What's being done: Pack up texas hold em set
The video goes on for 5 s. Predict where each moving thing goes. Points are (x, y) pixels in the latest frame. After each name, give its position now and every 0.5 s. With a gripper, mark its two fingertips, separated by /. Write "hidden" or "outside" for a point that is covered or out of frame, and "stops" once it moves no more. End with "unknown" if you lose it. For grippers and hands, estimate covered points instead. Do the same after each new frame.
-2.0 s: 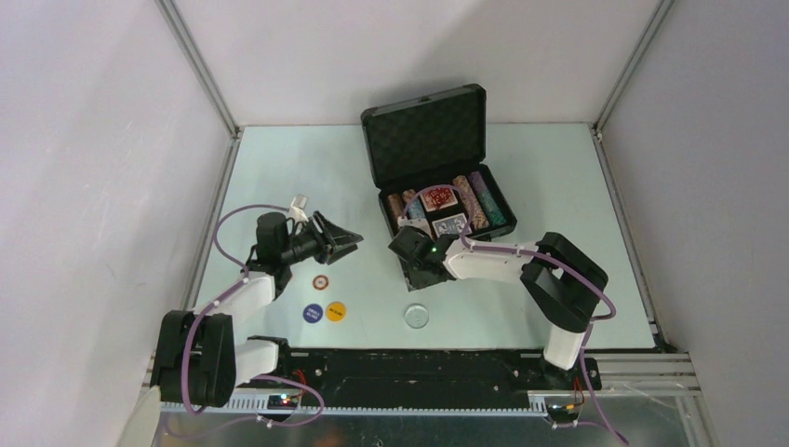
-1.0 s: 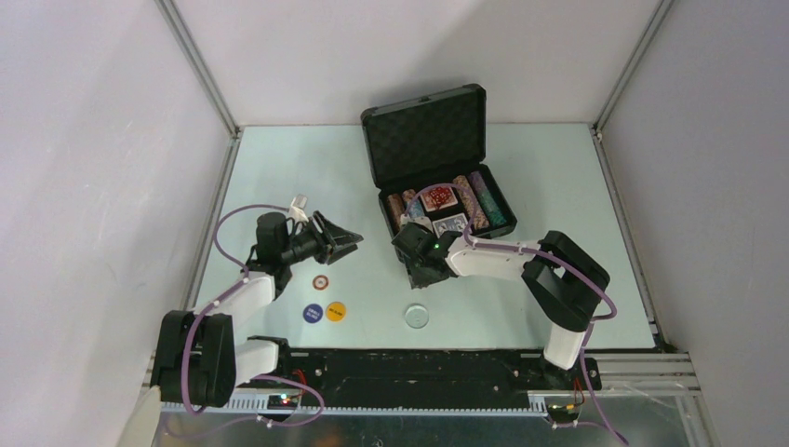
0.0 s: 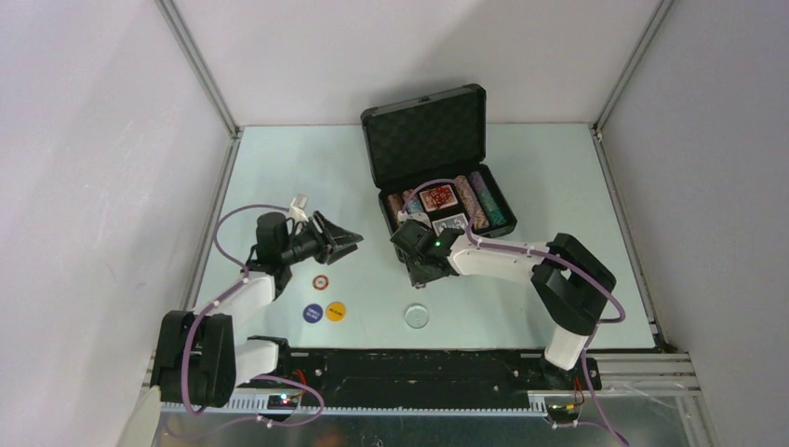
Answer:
robot's left gripper: (356, 245)/(361, 237) (356, 245)/(361, 237) (356, 245)/(361, 236) (356, 245)/(361, 236) (356, 245)/(361, 236) (356, 245)/(361, 236) (358, 246)/(362, 238) (370, 241)/(376, 232) (383, 245)/(389, 236) (389, 248)/(394, 239) (393, 244)/(397, 234)
robot's right gripper: (416, 279)/(427, 275) (410, 282)/(431, 275) (413, 282)/(426, 278) (412, 279)/(424, 275) (405, 257)/(418, 253) (395, 234)/(408, 230) (397, 242)/(410, 238) stops

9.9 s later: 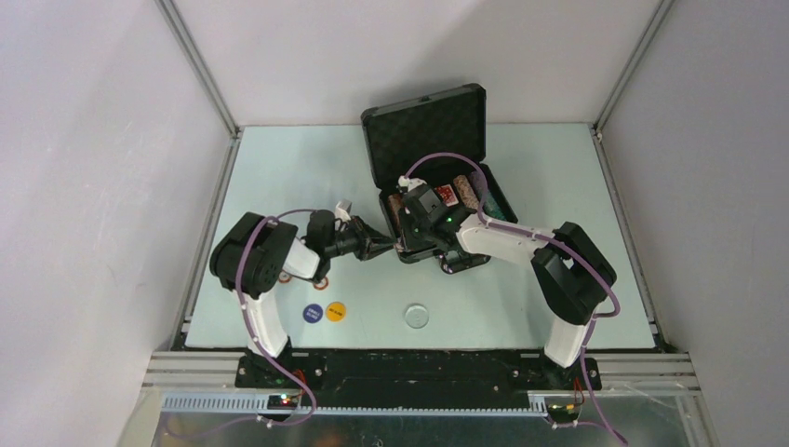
pinkish poker chip: (398, 246) hidden hidden hidden hidden (398, 243) (399, 245) (399, 245) (399, 245) (403, 229) (402, 218)
robot's left gripper: (398, 241)/(398, 240) (404, 232)/(404, 232) (403, 233)/(404, 230) (387, 233)/(392, 226) (379, 235)/(389, 228) (386, 241)/(396, 234) (391, 244)/(398, 239) (397, 242)/(398, 241) (398, 241)/(398, 241) (401, 222)/(401, 222) (400, 213)/(400, 213)
robot's right gripper: (402, 243)/(408, 242) (403, 243)/(409, 241) (403, 243)/(409, 241) (403, 242)/(408, 241) (403, 242)/(408, 241) (402, 243)/(407, 242) (402, 243)/(407, 242) (402, 244)/(407, 242) (399, 242)/(412, 238) (421, 210)/(442, 210) (430, 220)/(439, 224)

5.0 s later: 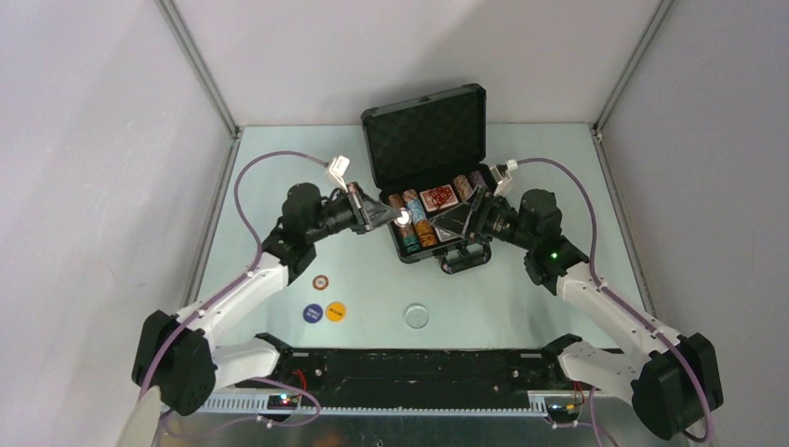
pinkish poker chip: (402, 217) (412, 221) (422, 224) (446, 215) (484, 194) (497, 193) hidden hidden hidden hidden hidden
robot's left gripper: (401, 212)/(401, 212) (416, 217)/(416, 217) (424, 218)/(424, 218) (421, 218)/(429, 220) (402, 221)/(410, 221) (386, 222)/(394, 220) (382, 222)/(389, 219) stops
robot's right gripper: (430, 220)/(439, 224) (426, 221)/(430, 223) (426, 224)/(428, 224) (440, 223)/(440, 223) (489, 196)/(489, 196) (496, 188)/(496, 188) (486, 216)/(486, 216) (488, 222)/(488, 222) (489, 225)/(489, 225) (488, 225)/(487, 224) (485, 227)/(483, 211)

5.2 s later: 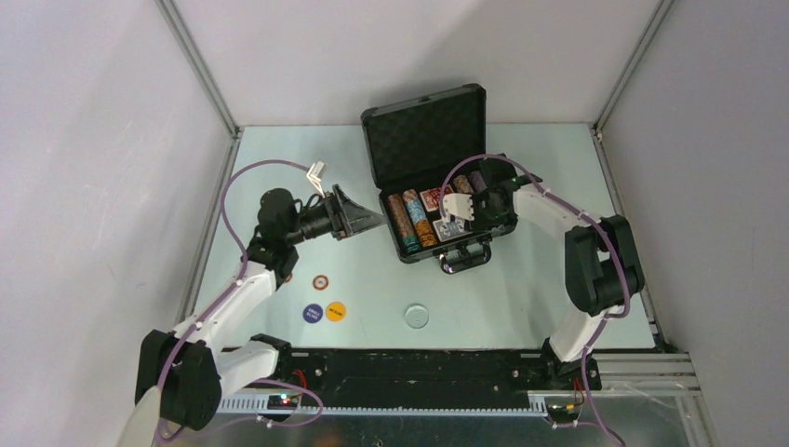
robot's left gripper: (378, 221)/(386, 218) (378, 221)/(385, 218) (343, 227)/(359, 217) (278, 246)/(304, 225) (256, 272)/(279, 244) (269, 276)/(284, 257) (277, 265)/(282, 258) (289, 266)/(296, 258) (287, 255)/(301, 241) (229, 199)/(252, 180) (231, 210)/(258, 192)
robot's right gripper: (485, 226)/(483, 210) (481, 218)/(481, 199) (424, 202)/(439, 181) (423, 223)/(448, 212) (423, 255)/(450, 244) (425, 261)/(451, 249) (426, 259)/(451, 248) (428, 259)/(454, 247) (426, 260)/(451, 250) (326, 265)/(346, 250) (269, 285)/(281, 266)

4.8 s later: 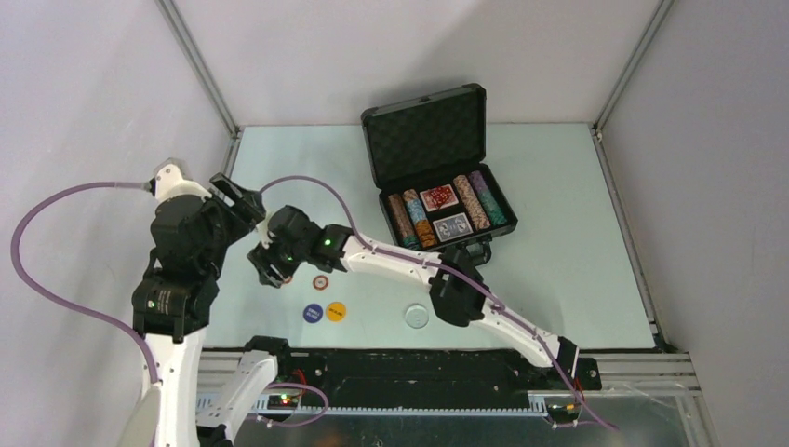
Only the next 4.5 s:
red and white poker chip: (285, 275) (285, 275) (285, 275) (285, 276) (288, 276) (306, 274) (313, 270) (314, 269) (314, 269) hidden
red and white poker chip: (320, 283) (320, 283) (320, 283) (320, 283) (320, 283) (323, 284) (342, 296) stops
robot's left gripper: (231, 210)/(257, 192) (234, 213)/(261, 196) (233, 216)/(261, 199) (237, 219)/(265, 203) (239, 221)/(268, 206) (238, 221)/(267, 206) (238, 224)/(267, 210) (242, 225)/(271, 211) stops
robot's right gripper: (263, 279)/(275, 262) (270, 283)/(279, 265) (271, 271)/(273, 268) (275, 277)/(275, 277) (277, 276)/(277, 276) (300, 276)/(300, 276) (336, 285)/(336, 285) (348, 279)/(351, 275) (286, 259)/(294, 247) (301, 276)/(306, 266)

